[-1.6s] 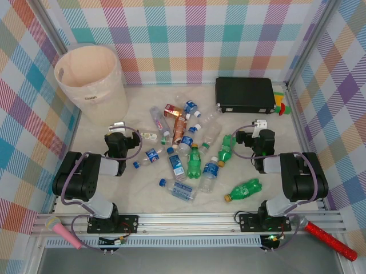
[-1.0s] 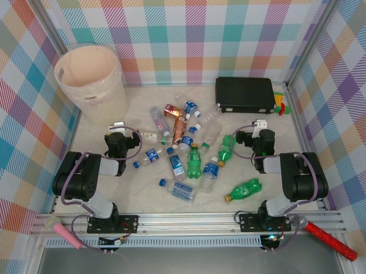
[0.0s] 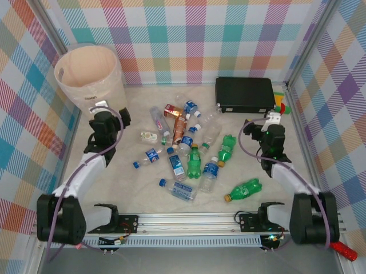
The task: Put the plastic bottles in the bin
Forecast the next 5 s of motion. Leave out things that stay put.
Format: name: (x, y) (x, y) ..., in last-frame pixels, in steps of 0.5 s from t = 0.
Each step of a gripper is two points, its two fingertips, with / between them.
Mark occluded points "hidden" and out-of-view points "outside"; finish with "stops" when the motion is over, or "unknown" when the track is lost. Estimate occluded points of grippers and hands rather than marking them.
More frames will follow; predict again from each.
clear bottle with pale blue label: (179, 190) (179, 190) (179, 190) (179, 190) (179, 189) (176, 189) (174, 188) (161, 170) (131, 127) (114, 100) hidden
robot's left gripper: (100, 118)/(121, 110) (97, 139)/(114, 124) (125, 169)/(136, 153) (153, 175)/(166, 162) (154, 185)/(162, 174) (159, 185)/(164, 175) (164, 183)/(166, 178) (144, 170)/(146, 165) (105, 127)/(111, 122) (81, 72)/(86, 67) (50, 68)/(51, 61)
robot's right gripper: (250, 120)/(271, 123) (251, 123)/(267, 130) (212, 151)/(228, 147) (206, 164)/(222, 155) (205, 164)/(220, 155) (204, 165)/(219, 155) (204, 166)/(219, 156) (202, 168)/(215, 157) (199, 166)/(209, 155) (198, 163)/(208, 153) (194, 164)/(206, 154)

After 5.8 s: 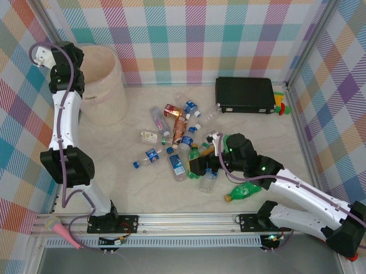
robot's left gripper: (61, 71)/(68, 51) (93, 86)/(106, 67) (121, 124)/(139, 111) (123, 151)/(142, 140) (122, 156)/(140, 146) (116, 159)/(134, 150) (111, 161)/(130, 151) (111, 162)/(130, 152) (112, 163)/(130, 153) (124, 163)/(140, 152) (151, 150)/(161, 141)
robot's right gripper: (188, 163)/(201, 155) (190, 155)/(208, 151) (189, 159)/(209, 155) (180, 175)/(196, 169) (171, 168)/(186, 162) (163, 170)/(179, 163) (167, 172)/(182, 167) (168, 175)/(181, 171) (169, 176)/(181, 172) (173, 174)/(183, 170) (170, 172)/(180, 164)

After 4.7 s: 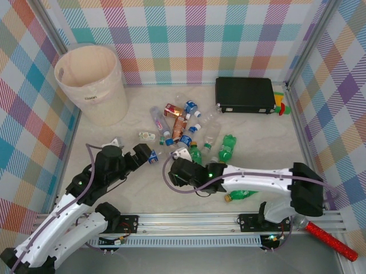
clear bottle with blue and white label: (177, 159) (169, 160) (164, 160) (158, 155) (135, 129) (110, 98) hidden hidden hidden hidden hidden
robot's left gripper: (135, 160)/(149, 149) (154, 147)/(161, 140) (156, 145)/(159, 143) (149, 142)/(153, 140) (118, 108)/(124, 106) (80, 67)/(87, 63) (63, 41)/(68, 36) (72, 46)/(87, 39) (77, 67)/(98, 52) (113, 104)/(135, 94) (144, 135)/(168, 132)
robot's right gripper: (173, 173)/(184, 167) (167, 175)/(176, 166) (165, 177)/(174, 168) (162, 177)/(179, 161) (171, 172)/(188, 156) (179, 169)/(196, 152) (186, 166)/(203, 149) (187, 163)/(204, 148) (186, 163)/(204, 149) (190, 166)/(208, 155) (193, 166)/(213, 158)

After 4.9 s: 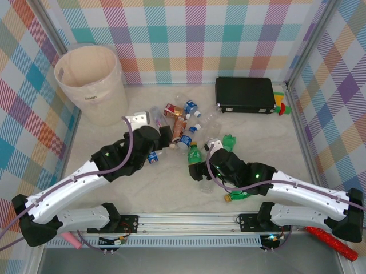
white-capped water bottle with blue label: (209, 175) (209, 175) (209, 175) (210, 175) (210, 175) (211, 174) (202, 168) (188, 162) (179, 159) (174, 159) (167, 157)
robot's left gripper: (140, 131)/(165, 128) (139, 146)/(163, 142) (140, 148)/(163, 146) (137, 149)/(160, 148) (137, 150)/(160, 148) (139, 150)/(161, 148) (145, 148)/(167, 145) (159, 144)/(173, 137) (167, 140)/(173, 136) (170, 140)/(173, 139) (158, 139)/(162, 138)
robot's right gripper: (192, 165)/(211, 157) (200, 169)/(221, 164) (204, 175)/(224, 176) (204, 180)/(219, 184) (201, 183)/(217, 185) (202, 182)/(215, 183) (204, 175)/(216, 173) (190, 170)/(200, 164) (181, 172)/(190, 163) (179, 172)/(187, 163) (170, 170)/(187, 155)

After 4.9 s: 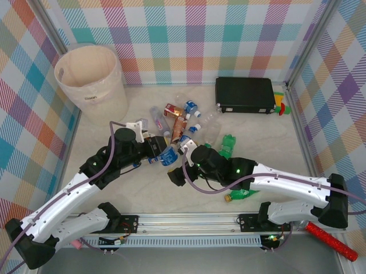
white-capped water bottle with blue label: (170, 158) (157, 154) (144, 151) (127, 128) (110, 106) (90, 82) (81, 67) hidden hidden hidden hidden
robot's left gripper: (161, 141)/(166, 140) (144, 134)/(149, 134) (131, 133)/(137, 132) (124, 131)/(130, 130) (93, 89)/(100, 86) (64, 68)/(70, 63) (51, 52)/(56, 47) (59, 42)/(64, 37) (63, 58)/(83, 44) (97, 89)/(120, 76) (125, 126)/(148, 119)
robot's right gripper: (171, 171)/(187, 156) (158, 162)/(177, 148) (149, 158)/(168, 144) (160, 159)/(178, 144) (174, 161)/(191, 145) (179, 160)/(196, 144) (179, 162)/(195, 146) (181, 163)/(197, 148) (181, 162)/(197, 148) (181, 157)/(199, 147) (186, 154)/(206, 149)

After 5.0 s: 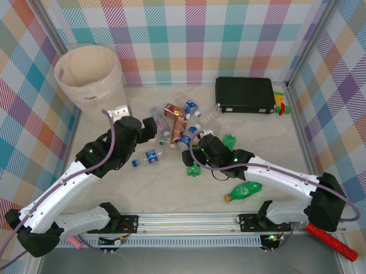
green bottle with yellow cap: (193, 160) (194, 160) (195, 160) (187, 155) (176, 154) (171, 155) (170, 155) (167, 154) (151, 145) (128, 129) hidden
robot's left gripper: (125, 127)/(148, 120) (117, 146)/(139, 137) (117, 148)/(139, 140) (122, 148)/(143, 140) (143, 143)/(158, 137) (157, 141)/(165, 137) (162, 140)/(166, 138) (160, 140)/(164, 139) (138, 128)/(143, 127) (107, 107)/(114, 106) (74, 67)/(81, 64)
robot's right gripper: (186, 154)/(206, 150) (188, 161)/(205, 161) (189, 165)/(202, 166) (188, 161)/(199, 160) (172, 166)/(182, 159) (170, 168)/(178, 160) (169, 168)/(178, 160) (166, 170)/(182, 155) (169, 165)/(186, 150) (170, 163)/(186, 147) (176, 162)/(192, 146)

